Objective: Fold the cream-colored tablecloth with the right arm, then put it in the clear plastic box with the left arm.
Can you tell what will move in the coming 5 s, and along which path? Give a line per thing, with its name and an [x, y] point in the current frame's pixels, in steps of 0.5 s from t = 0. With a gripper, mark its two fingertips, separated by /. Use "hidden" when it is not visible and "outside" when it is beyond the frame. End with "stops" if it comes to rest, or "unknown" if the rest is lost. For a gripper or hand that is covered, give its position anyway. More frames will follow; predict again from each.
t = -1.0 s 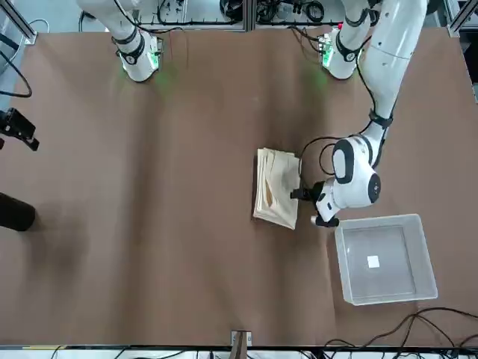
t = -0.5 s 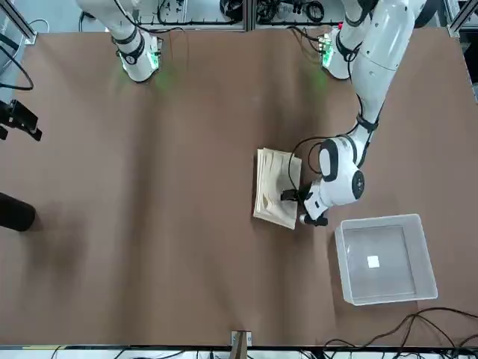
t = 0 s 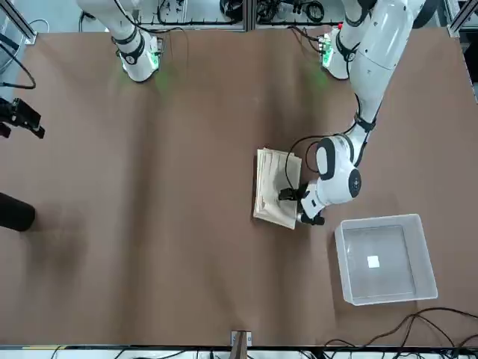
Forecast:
cream-colored tablecloth: [277, 188] [276, 188] [280, 187] [296, 186] [324, 178] [348, 182] [369, 195] [389, 208] [396, 225] [399, 245] [394, 248]
right gripper: [279, 194]/[281, 199] [282, 196]/[282, 200] [288, 195]/[288, 199] [302, 193]/[303, 196] [329, 184]/[329, 188] [352, 188]/[352, 192] [372, 201]/[372, 205] [392, 214]/[392, 217] [399, 232]/[399, 237] [400, 250]/[399, 254] [393, 252]/[392, 256]

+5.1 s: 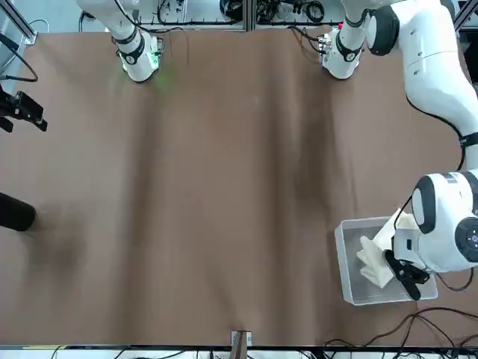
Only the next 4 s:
cream-colored tablecloth: [393, 248] [390, 258] [389, 266] stops
right gripper: [391, 252]/[391, 257] [387, 258]/[386, 263] [385, 259]/[384, 267] [390, 246]/[389, 259] [395, 221]/[396, 231] [406, 175]/[407, 185] [408, 144]/[409, 153] [404, 129]/[405, 138] [401, 120]/[403, 129]

